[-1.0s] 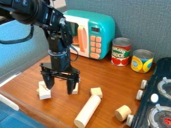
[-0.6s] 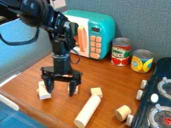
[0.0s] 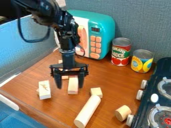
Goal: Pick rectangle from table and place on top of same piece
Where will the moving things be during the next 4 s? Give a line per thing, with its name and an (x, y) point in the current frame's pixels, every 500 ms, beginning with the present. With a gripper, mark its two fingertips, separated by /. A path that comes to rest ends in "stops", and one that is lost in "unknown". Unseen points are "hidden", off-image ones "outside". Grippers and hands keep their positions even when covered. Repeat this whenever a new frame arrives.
plain rectangular wooden block: (73, 86) (71, 85) (63, 85) (54, 85) (46, 83) (43, 83) (43, 84) stops
wooden block with printed logo: (45, 90) (44, 90) (42, 90) (41, 91) stops
black robot gripper: (60, 89)/(81, 88) (61, 84)/(80, 85) (54, 86)/(71, 86) (47, 88)/(62, 87) (39, 86)/(54, 86) (36, 86)/(50, 87) (36, 86)/(49, 88) (34, 82)/(49, 84) (31, 75)/(49, 77)

